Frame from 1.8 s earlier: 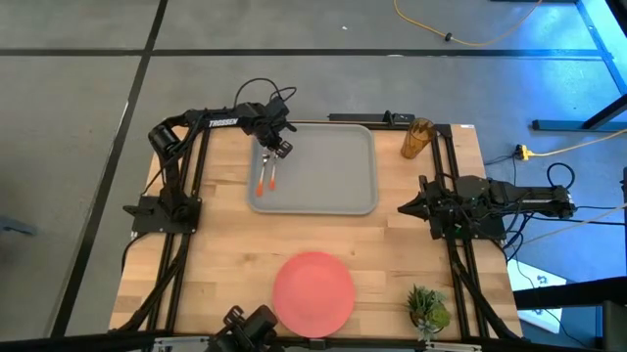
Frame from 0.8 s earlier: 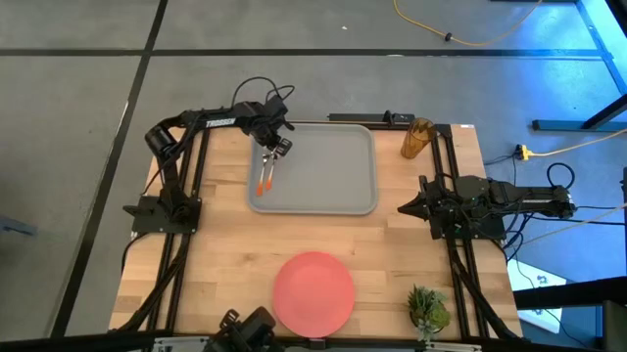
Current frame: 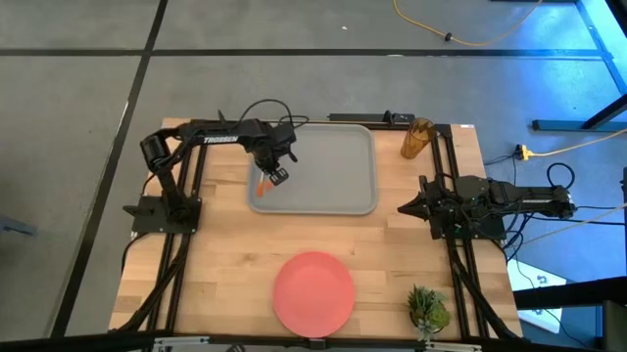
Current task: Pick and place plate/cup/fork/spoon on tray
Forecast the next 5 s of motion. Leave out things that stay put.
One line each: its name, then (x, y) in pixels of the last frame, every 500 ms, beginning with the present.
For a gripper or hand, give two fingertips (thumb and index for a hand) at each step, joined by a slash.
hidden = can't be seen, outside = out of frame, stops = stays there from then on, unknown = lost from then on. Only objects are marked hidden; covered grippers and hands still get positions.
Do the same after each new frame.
robot's left gripper: (271, 172)/(271, 172) (270, 176)/(270, 176) (268, 175)/(268, 175) (269, 177)/(269, 177) (271, 172)/(271, 172) (274, 182)/(274, 182) (271, 200)/(271, 200) (260, 202)/(260, 202) stops
robot's right gripper: (398, 211)/(398, 211) (398, 211)/(398, 211) (398, 211)/(398, 211) (398, 211)/(398, 211) (398, 210)/(398, 210) (399, 211)/(399, 210) (378, 220)/(378, 220) (346, 221)/(346, 221) (344, 253)/(344, 252) (336, 258)/(338, 255) (328, 255)/(330, 252)

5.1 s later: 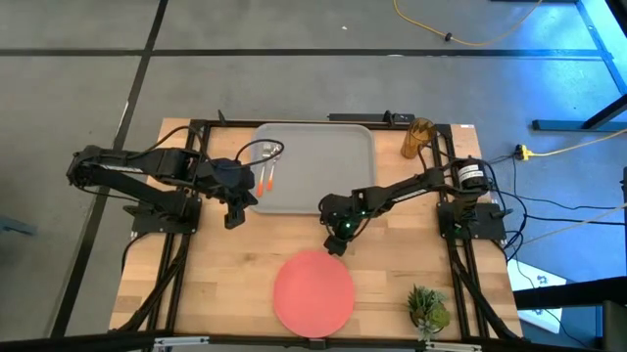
pink plate: (313, 294) (313, 294) (313, 294) (313, 294) (313, 294) (311, 291) (312, 276) (313, 252) (312, 211) (309, 180) (310, 175)
robot's left gripper: (257, 203)/(257, 203) (257, 203)/(257, 203) (257, 203)/(257, 203) (257, 203)/(257, 203) (257, 203)/(257, 203) (257, 203)/(257, 203) (257, 203)/(257, 203) (257, 203)/(257, 203) (258, 199)/(258, 199) (260, 178)/(260, 178) (262, 167)/(262, 167)
robot's right gripper: (328, 255)/(330, 252) (328, 256)/(329, 253) (325, 257)/(327, 254) (325, 256)/(327, 253) (321, 260)/(322, 257) (321, 256)/(321, 256) (315, 241)/(315, 241) (321, 219)/(321, 219) (322, 177)/(322, 177) (325, 148)/(325, 148) (324, 148)/(324, 148)

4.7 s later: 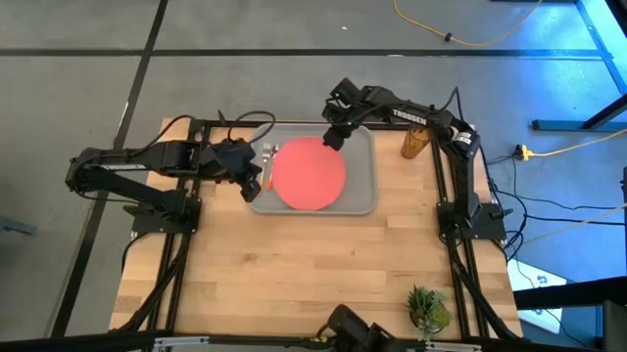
robot's right gripper: (323, 145)/(323, 145) (327, 149)/(327, 149) (330, 144)/(330, 144) (330, 146)/(331, 145) (330, 146)/(331, 145) (329, 146)/(331, 144) (329, 138)/(331, 136) (357, 128)/(359, 125) (381, 123)/(384, 120) (404, 137)/(408, 135) (408, 137)/(412, 134)

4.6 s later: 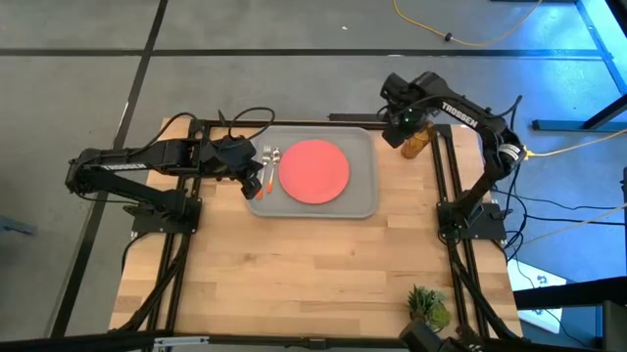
amber plastic cup: (417, 139) (417, 139) (417, 139) (417, 138) (415, 129) (396, 120) (369, 125) (359, 135) (357, 138) stops
robot's right gripper: (406, 138)/(410, 135) (408, 136)/(412, 133) (407, 135)/(411, 133) (408, 141)/(412, 139) (404, 135)/(404, 134) (386, 125)/(386, 125) (360, 133)/(360, 133) (353, 139)/(353, 139) (352, 140)/(354, 138) (352, 139)/(354, 136) (351, 129)/(353, 126)

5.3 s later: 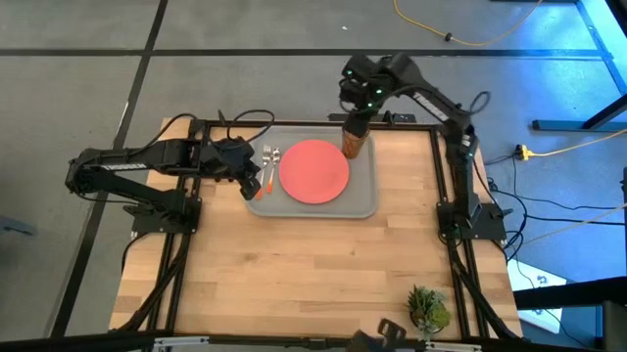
orange-handled spoon: (272, 170) (272, 170) (272, 170) (272, 170) (272, 171) (270, 178) (266, 189) (268, 195) (268, 199) stops
orange-handled fork: (263, 173) (263, 173) (263, 173) (263, 173) (262, 175) (260, 183) (255, 195) (257, 199) (258, 202) stops
pink plate: (313, 171) (313, 171) (313, 171) (313, 171) (313, 172) (311, 179) (308, 189) (309, 198) (310, 203) stops
amber plastic cup: (355, 139) (355, 139) (355, 139) (355, 139) (354, 140) (350, 144) (347, 153) (352, 164) stops
gray tray: (312, 172) (312, 172) (312, 172) (312, 172) (312, 173) (310, 181) (308, 191) (309, 199) (310, 204) stops
passer-by's hand: outside outside outside outside outside (11, 129)/(19, 133) (54, 178)/(65, 168) outside outside outside outside
robot's left gripper: (261, 169)/(261, 169) (254, 182)/(254, 182) (266, 200)/(266, 200) (261, 207)/(261, 207) (259, 209)/(259, 209) (257, 218)/(257, 218) (255, 231)/(255, 231) (253, 235)/(253, 235) (252, 241)/(252, 241) (253, 242)/(253, 242) (257, 249)/(257, 249)
robot's right gripper: (354, 124)/(356, 121) (361, 144)/(361, 144) (354, 182)/(354, 182) (356, 196)/(356, 196) (355, 201)/(355, 201) (353, 214)/(353, 214) (354, 229)/(354, 229) (357, 249)/(357, 249) stops

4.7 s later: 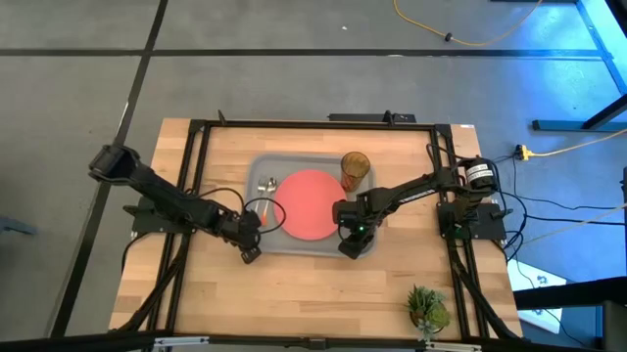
amber plastic cup: (354, 171) (349, 167) (344, 161) (349, 167) (350, 171) stops
robot's left gripper: (255, 244)/(255, 244) (257, 249)/(257, 249) (258, 248)/(258, 248) (259, 245)/(259, 245) (257, 233)/(257, 233) (249, 231)/(249, 231) (248, 221)/(248, 221) (248, 213)/(248, 213) (248, 206)/(248, 206) (246, 202)/(246, 202) (248, 198)/(248, 198)

